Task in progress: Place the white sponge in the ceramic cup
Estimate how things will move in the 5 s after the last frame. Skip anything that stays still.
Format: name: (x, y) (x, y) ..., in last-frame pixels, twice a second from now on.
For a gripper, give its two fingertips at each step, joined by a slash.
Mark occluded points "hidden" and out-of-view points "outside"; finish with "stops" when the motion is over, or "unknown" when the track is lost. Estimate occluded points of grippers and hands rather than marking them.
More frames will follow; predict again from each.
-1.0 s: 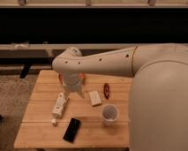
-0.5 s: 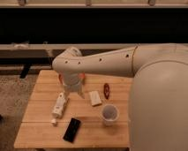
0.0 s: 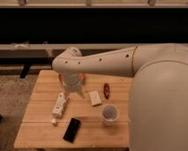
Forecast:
white sponge: (95, 98) (95, 98) (95, 98) (95, 98) (95, 98) (95, 98) (95, 98) (95, 98) (95, 98) (94, 98) (92, 95)
robot's right gripper: (66, 99)/(84, 98) (66, 99)/(84, 98) (66, 99)/(84, 98) (69, 98)/(87, 95) (80, 94)/(95, 90) (84, 97)/(99, 93) (87, 97)/(101, 94) (87, 98)/(101, 95) (90, 99)/(97, 97) (92, 97)/(93, 97) (89, 93)/(91, 92)

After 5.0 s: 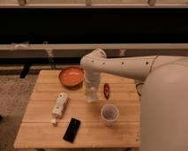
white sponge: (92, 95) (94, 95) (102, 100) (107, 105) (111, 110) (112, 110) (111, 109) (111, 110) (111, 110) stops
robot's right gripper: (89, 93)/(91, 92) (92, 92)/(93, 91) (99, 95)/(103, 95) (98, 101)/(115, 99) (102, 104)/(120, 104) (99, 104)/(117, 104) (98, 102)/(114, 102) (97, 102)/(114, 102) (96, 103)/(113, 103) (96, 104)/(113, 105) (96, 108)/(113, 109)

